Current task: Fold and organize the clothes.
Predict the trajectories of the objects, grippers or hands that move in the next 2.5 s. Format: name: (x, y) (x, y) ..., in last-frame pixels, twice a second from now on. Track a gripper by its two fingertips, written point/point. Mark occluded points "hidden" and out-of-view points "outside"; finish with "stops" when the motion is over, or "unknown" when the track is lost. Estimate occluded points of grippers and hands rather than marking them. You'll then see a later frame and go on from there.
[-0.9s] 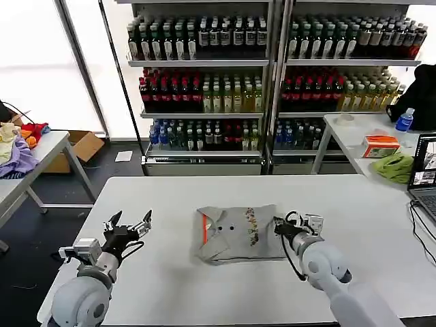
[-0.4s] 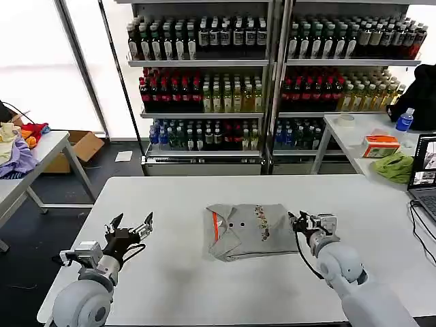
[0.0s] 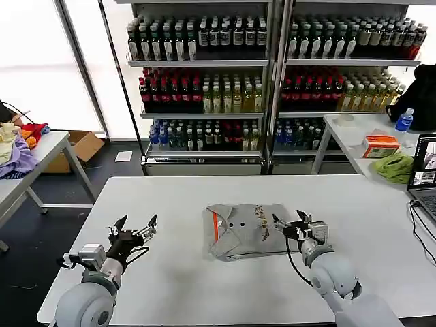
robot's left gripper: (129, 214)/(154, 213) (129, 217)/(154, 216) (130, 219)/(154, 218) (129, 218)/(154, 216) (129, 218)/(155, 217) (118, 216)/(144, 214)
robot's right gripper: (277, 213)/(299, 208) (266, 222)/(287, 219) (267, 228)/(288, 227) (279, 213)/(301, 211) (321, 203)/(347, 203) (337, 212)/(365, 213)

